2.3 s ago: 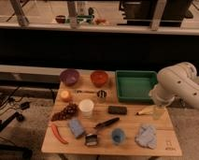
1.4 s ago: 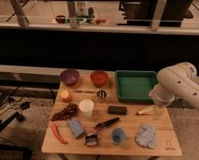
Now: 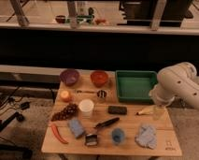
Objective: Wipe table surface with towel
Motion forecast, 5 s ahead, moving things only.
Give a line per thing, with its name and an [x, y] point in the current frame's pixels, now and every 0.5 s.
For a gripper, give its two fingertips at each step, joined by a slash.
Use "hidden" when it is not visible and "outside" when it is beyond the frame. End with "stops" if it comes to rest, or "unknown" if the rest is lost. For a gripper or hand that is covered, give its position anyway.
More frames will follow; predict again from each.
robot's right gripper: [155, 118]/[149, 95] [155, 118]/[149, 95] [156, 118]/[151, 95] [158, 121]/[152, 97] [160, 125]/[152, 102] [160, 127]/[152, 103] [161, 135]/[153, 110] [160, 140]/[150, 115] [160, 144]/[148, 120] [158, 146]/[146, 122] [159, 146]/[146, 122]

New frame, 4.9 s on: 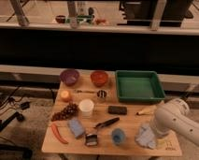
light blue towel: [146, 136] [146, 136] [146, 136] [146, 136] [146, 136] [146, 137] [146, 138] [146, 138] [147, 139] [150, 140] [152, 140]
robot's right gripper: [158, 146]/[146, 122] [157, 149]/[146, 126] [155, 149]/[144, 126] [153, 150]/[142, 127] [152, 151]/[141, 128] [152, 151]/[141, 128] [149, 147]/[142, 133] [146, 142]/[145, 139] [147, 141]/[146, 139] [150, 143]/[149, 140] [153, 143]/[151, 141]

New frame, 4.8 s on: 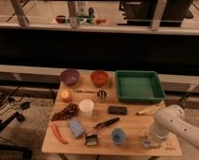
light blue towel: [151, 140] [154, 138] [157, 137] [158, 135] [154, 132] [152, 130] [145, 130] [145, 134] [149, 141] [155, 142] [156, 132]
robot's right gripper: [152, 143]/[150, 141] [153, 143]/[152, 141] [159, 138]/[158, 136] [157, 136]/[156, 134] [156, 135]/[155, 133] [151, 132]/[150, 130] [145, 132]/[144, 130] [142, 135]/[141, 132] [148, 142]/[147, 140] [154, 144]/[153, 141] [156, 133]/[155, 131]

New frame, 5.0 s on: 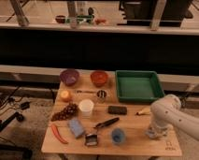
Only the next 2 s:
light blue towel: [156, 132] [148, 132] [148, 137] [153, 145] [160, 146]
robot's right gripper: [156, 133]/[155, 131] [147, 131]/[146, 129] [148, 138]/[146, 136] [153, 146]/[152, 144] [159, 150]/[157, 147]

